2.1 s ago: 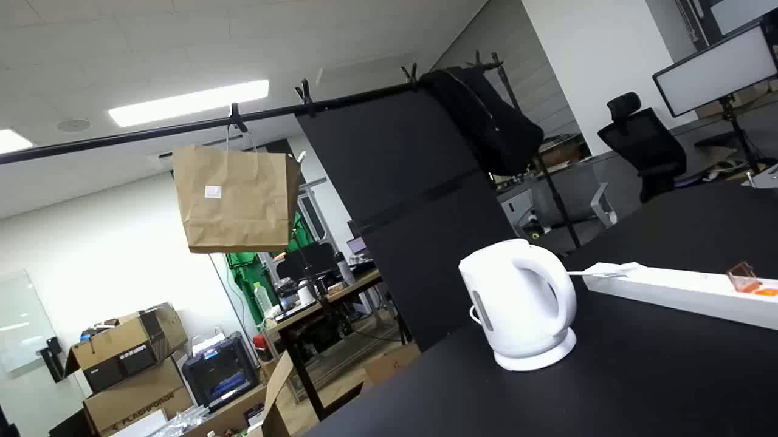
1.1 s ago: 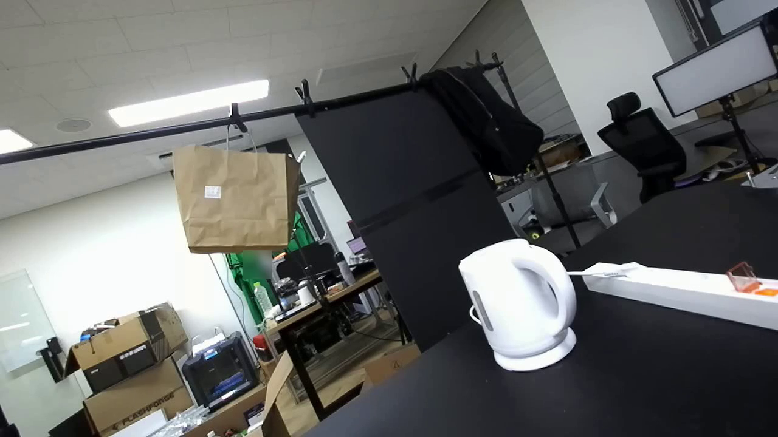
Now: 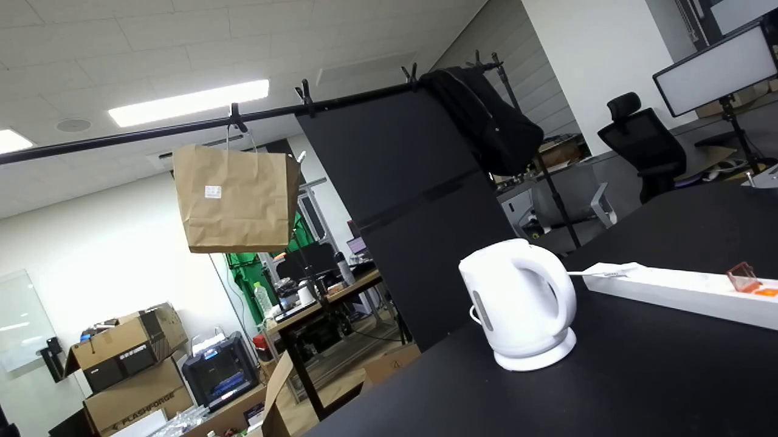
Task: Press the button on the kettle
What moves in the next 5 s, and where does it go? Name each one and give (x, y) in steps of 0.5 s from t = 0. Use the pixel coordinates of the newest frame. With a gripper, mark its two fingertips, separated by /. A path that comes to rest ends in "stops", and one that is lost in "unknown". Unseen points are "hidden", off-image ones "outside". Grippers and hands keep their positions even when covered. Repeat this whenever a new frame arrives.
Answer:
gripper: outside (599, 59)/(533, 66) (526, 125)/(496, 133) (492, 154)/(491, 154) (490, 158)/(490, 158) (494, 161)/(493, 161) (517, 182)/(516, 182) (535, 207)/(535, 207) (534, 223)/(533, 224) (534, 234)/(534, 234) (530, 241)/(529, 241)

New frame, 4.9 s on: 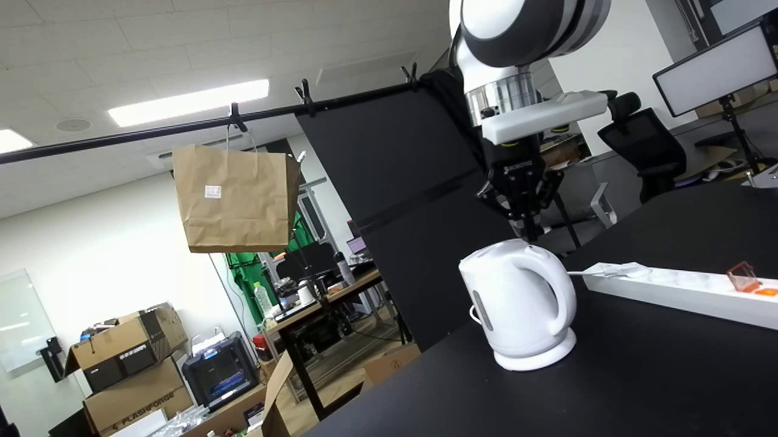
gripper: (530, 240)/(530, 241) (526, 242)/(526, 242) (526, 243)/(526, 243) (527, 246)/(527, 246) (512, 246)/(512, 246) (503, 247)/(503, 247) (520, 244)/(519, 244) (527, 243)/(526, 243) stops

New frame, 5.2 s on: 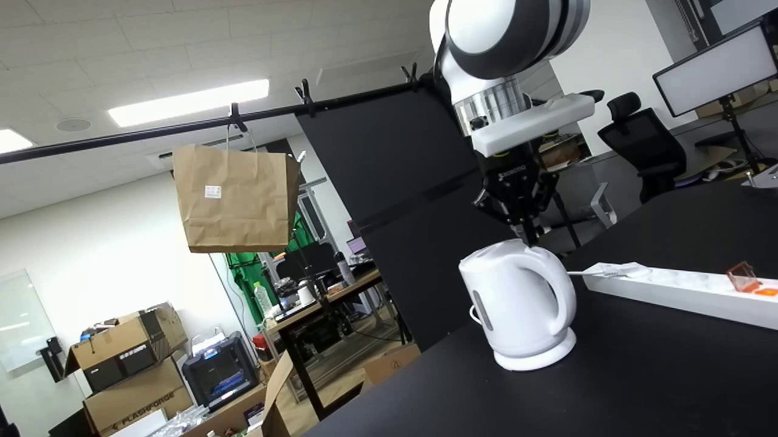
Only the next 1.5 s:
gripper: (531, 244)/(531, 244) (523, 247)/(522, 247) (516, 245)/(516, 245) (500, 214)/(498, 215)

